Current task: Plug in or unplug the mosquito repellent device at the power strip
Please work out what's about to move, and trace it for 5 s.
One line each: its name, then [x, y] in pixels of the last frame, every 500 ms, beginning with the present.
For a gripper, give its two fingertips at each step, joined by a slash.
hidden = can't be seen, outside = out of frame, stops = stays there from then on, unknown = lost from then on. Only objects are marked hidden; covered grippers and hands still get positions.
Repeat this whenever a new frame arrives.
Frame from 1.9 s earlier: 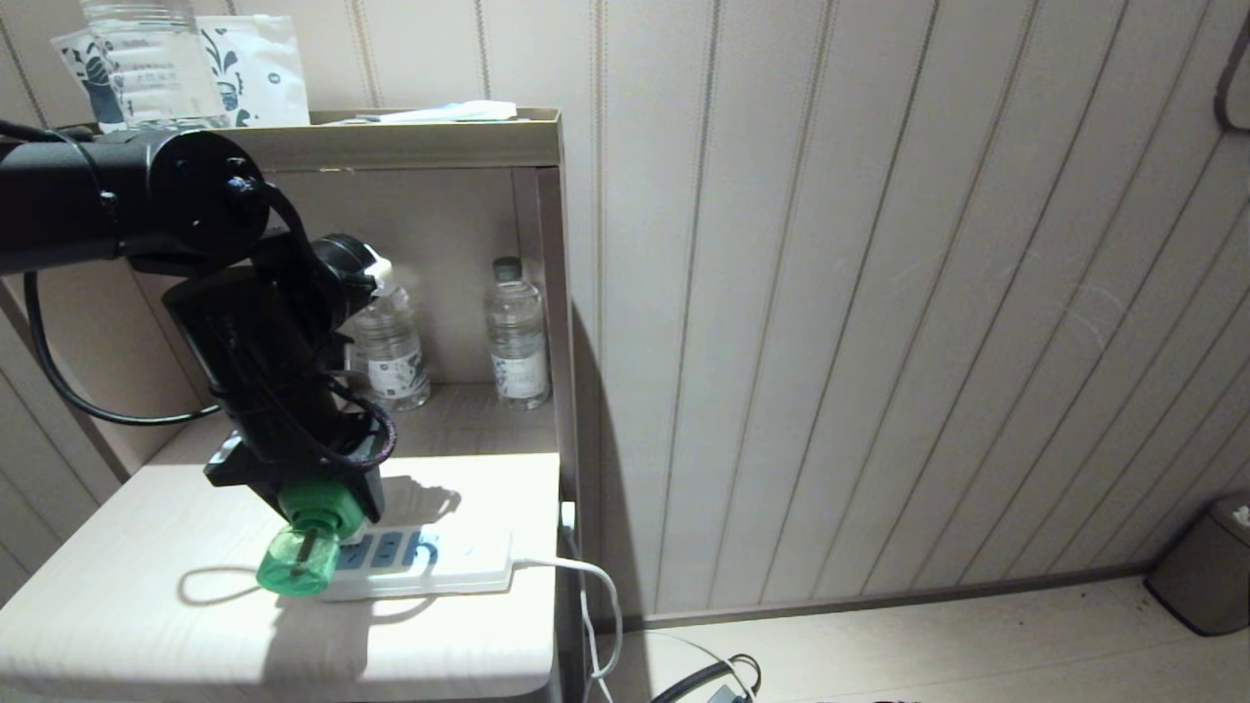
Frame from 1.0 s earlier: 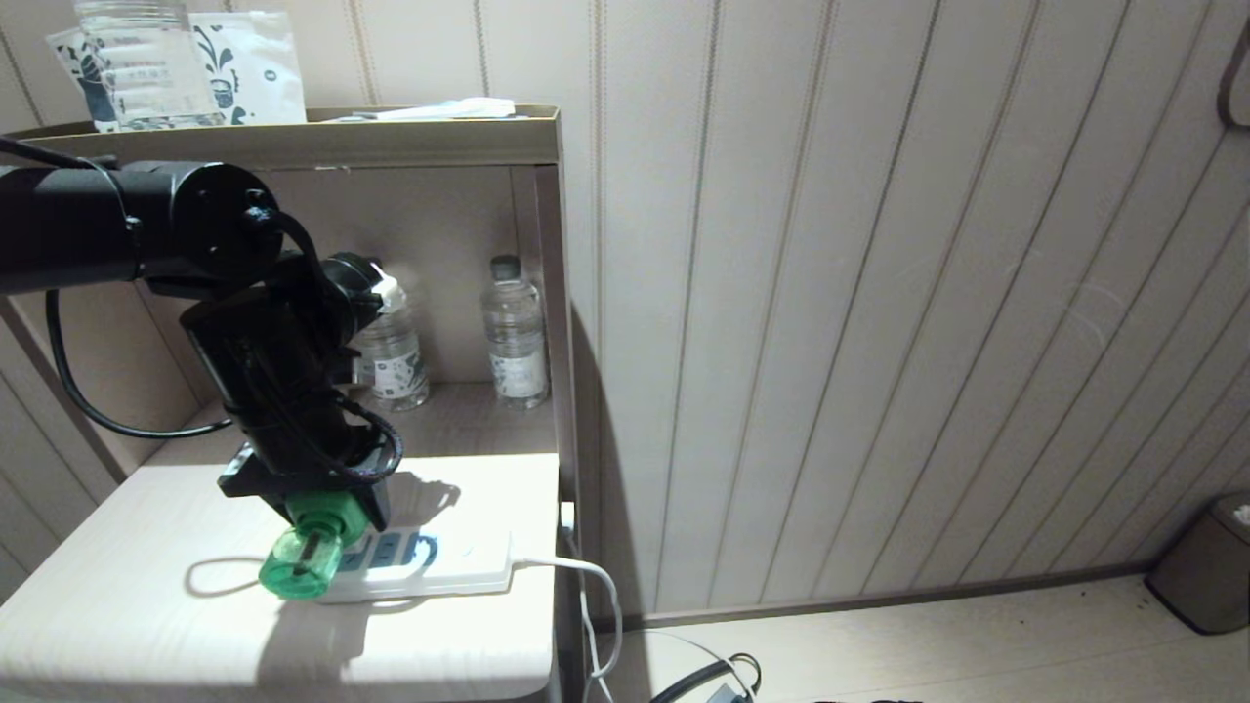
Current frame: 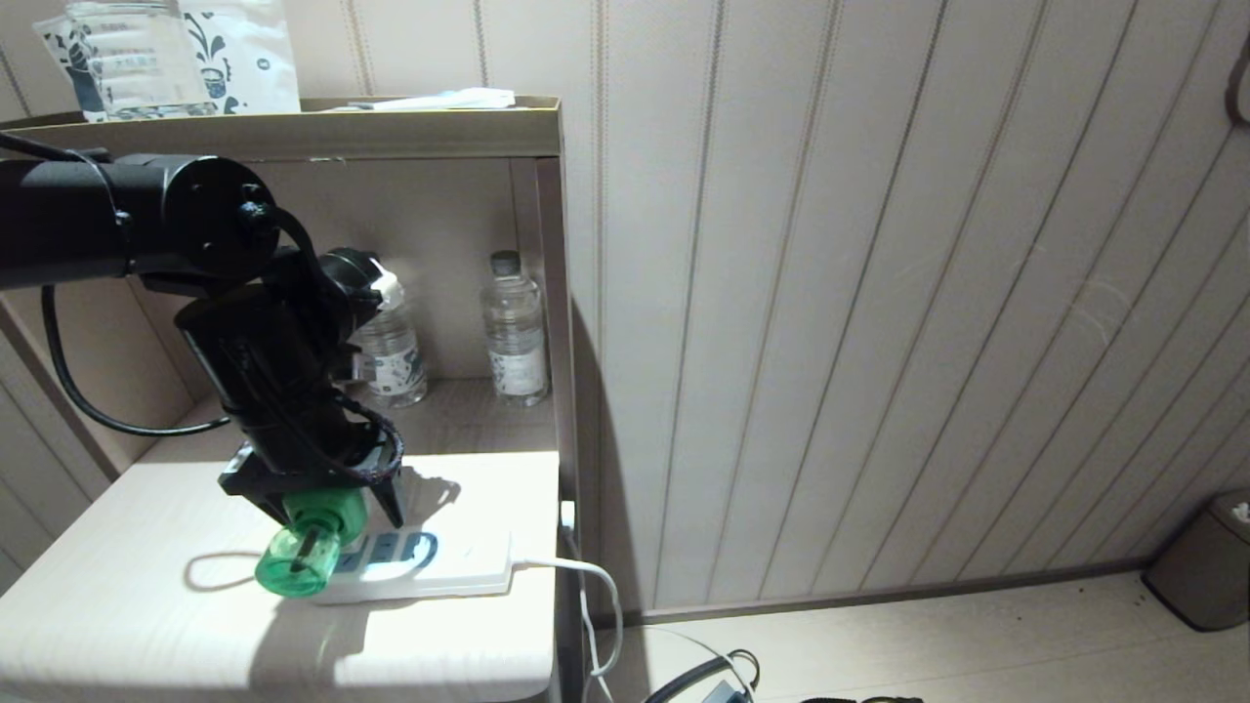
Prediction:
robot's left gripper: [308, 529]/[405, 521] [288, 511]/[401, 499] [253, 502]/[381, 487] [203, 497]/[341, 480] [118, 523]/[262, 503] [106, 519]/[143, 512] outside/[1, 629] outside outside outside outside

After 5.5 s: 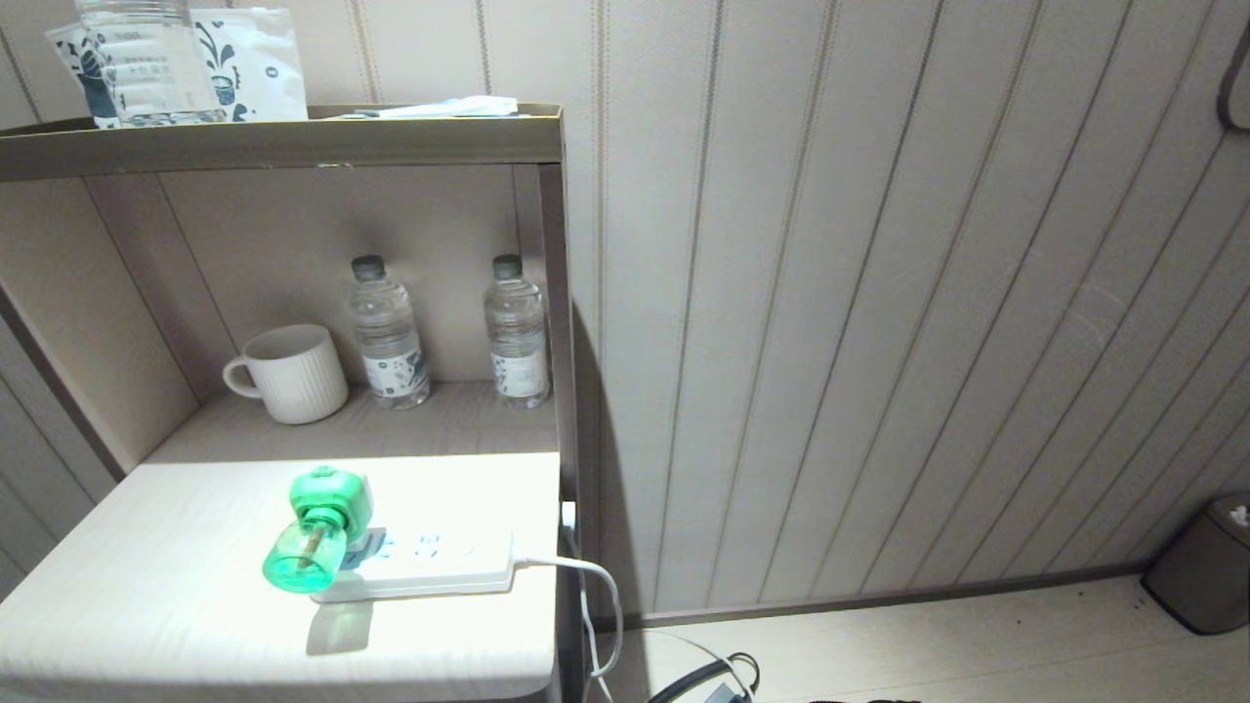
robot's left gripper: outside outside outside outside [100, 507]/[103, 506] [215, 478]/[274, 464] [253, 510]/[368, 485] [250, 528]/[384, 508] [275, 532]/[408, 511] stops

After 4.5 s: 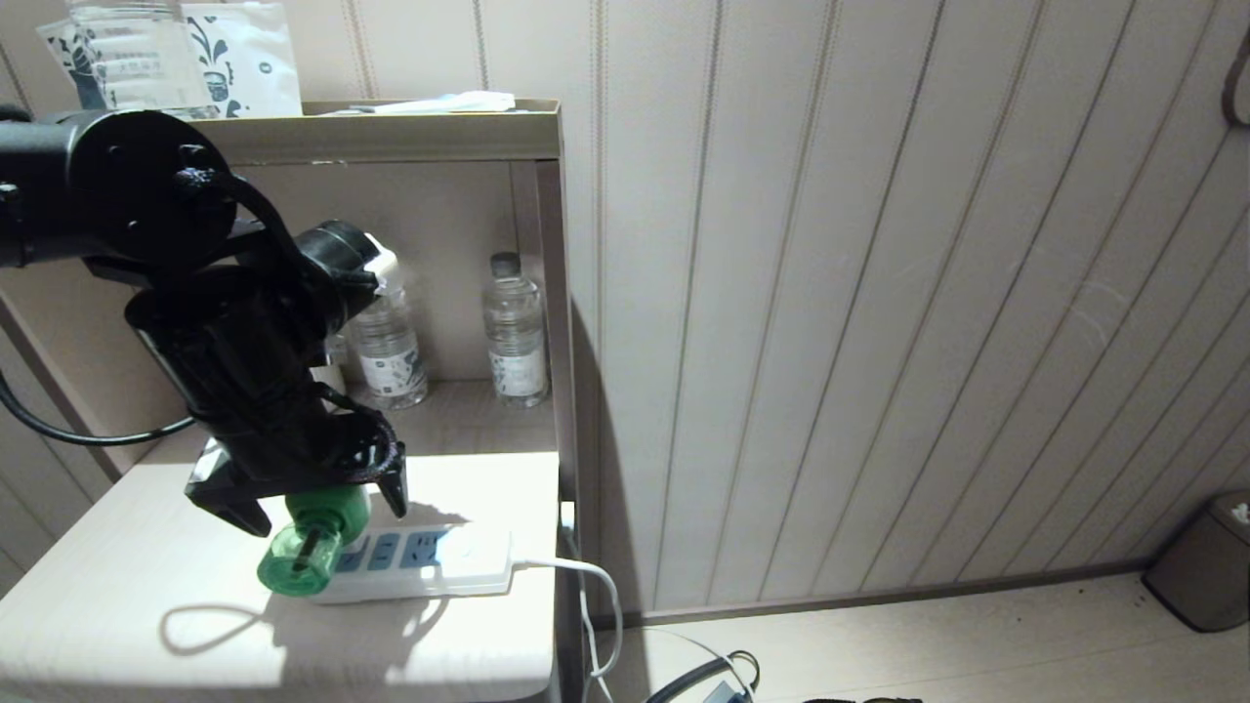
robot's left gripper: [273, 529]/[406, 507] [270, 527]/[399, 508] [255, 524]/[386, 515] [266, 518]/[395, 509] [297, 520]/[364, 515] [304, 523]/[368, 517] [299, 520]/[364, 512] [296, 532]/[361, 525] stops
robot's right gripper: outside outside outside outside outside outside outside outside outside outside [757, 438]/[760, 436]

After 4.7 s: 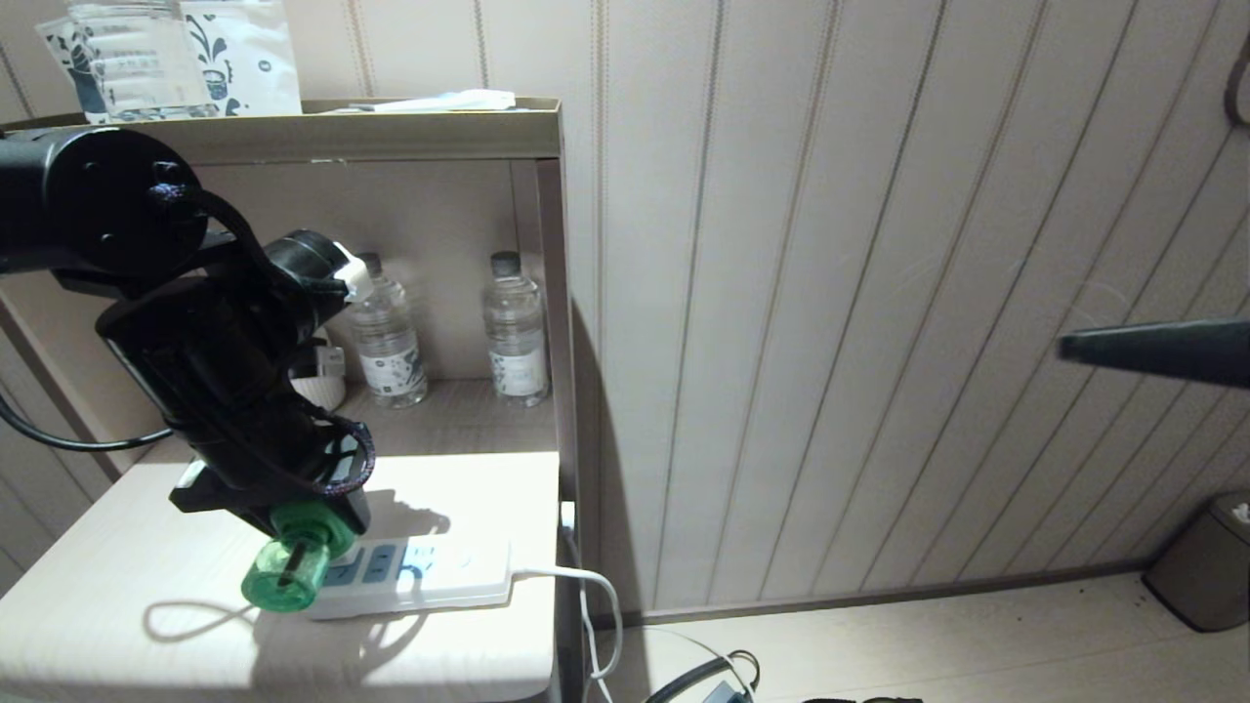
green mosquito repellent device: [299, 547] [300, 549] [300, 552] [301, 553] [302, 551] [305, 540] [307, 520] [307, 515] [312, 507] [315, 505] [292, 507]
robot's left gripper: [300, 533]/[365, 525] [299, 536]/[364, 528] [306, 540]/[371, 532] [309, 545]/[374, 537] [311, 543]/[375, 535] [315, 528]/[379, 520] [318, 504]/[381, 496] [323, 502]/[386, 494] [332, 491]/[394, 482] [331, 487]/[393, 478] [300, 485]/[365, 475]
robot's right gripper: [1027, 366]/[1028, 366] [699, 458]/[702, 457] [561, 528]/[565, 526] [502, 570]/[505, 568] [473, 575]/[476, 573] [479, 595]/[483, 593] [483, 611]/[486, 608] [480, 623]/[483, 620] [479, 634]/[482, 632] [476, 644]/[479, 641] [471, 603]/[475, 600]

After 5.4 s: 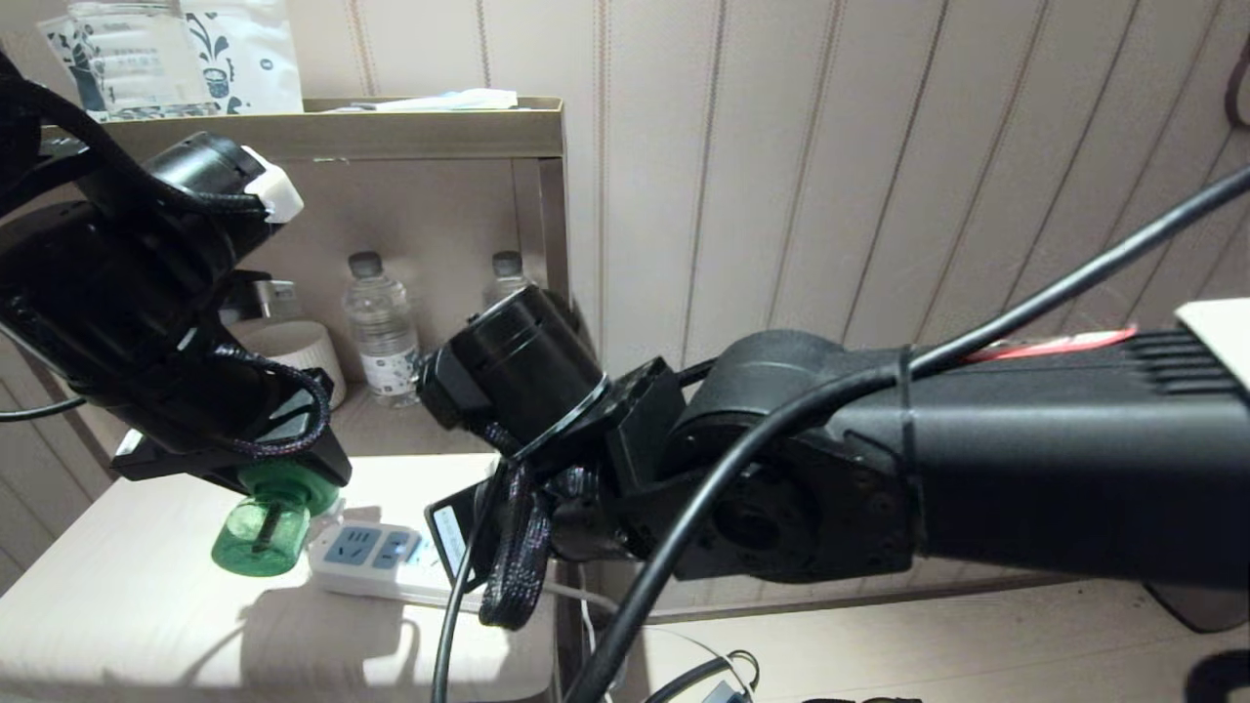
green mosquito repellent device: [273, 510] [248, 528] [222, 546] [209, 556] [220, 550] [231, 544] [226, 530] [178, 541] [146, 566] [143, 534] [145, 465]
robot's left gripper: [281, 487]/[348, 475] [255, 508]/[325, 495] [225, 523]/[298, 507] [210, 530]/[285, 514] [207, 535]/[281, 519] [220, 529]/[292, 513] [231, 498]/[297, 484] [182, 505]/[251, 489] [147, 531]/[215, 514] [161, 527]/[225, 517] [126, 436]/[189, 422]
robot's right gripper: [475, 534]/[479, 532] [544, 474]/[548, 472] [823, 417]/[827, 415] [1210, 473]/[1216, 472] outside outside outside stops

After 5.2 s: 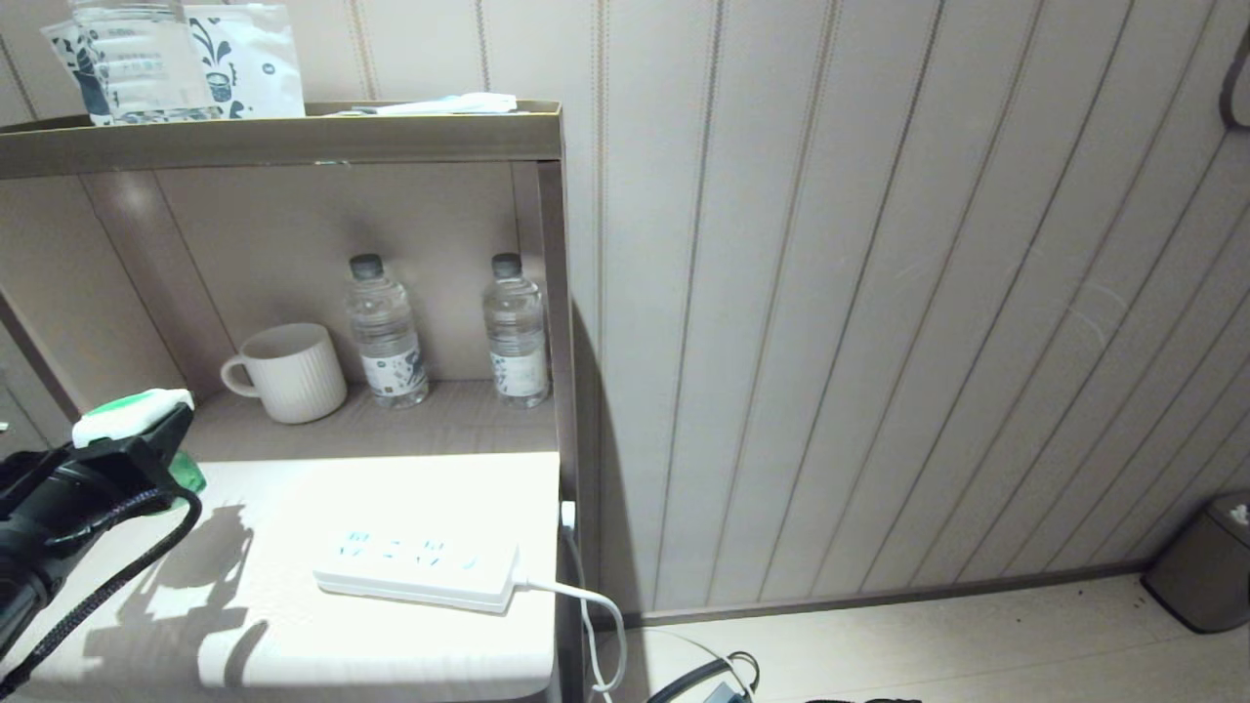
green mosquito repellent device: [146, 441] [180, 448] [213, 455] [220, 457] stops
robot's left gripper: [131, 424]/[193, 409] [170, 438]/[226, 423] [194, 431]/[246, 417] [202, 435]/[252, 420] [207, 441]/[259, 427] [190, 443]/[260, 424] [159, 442]/[256, 416] [93, 435]/[220, 411] outside/[44, 420] outside outside

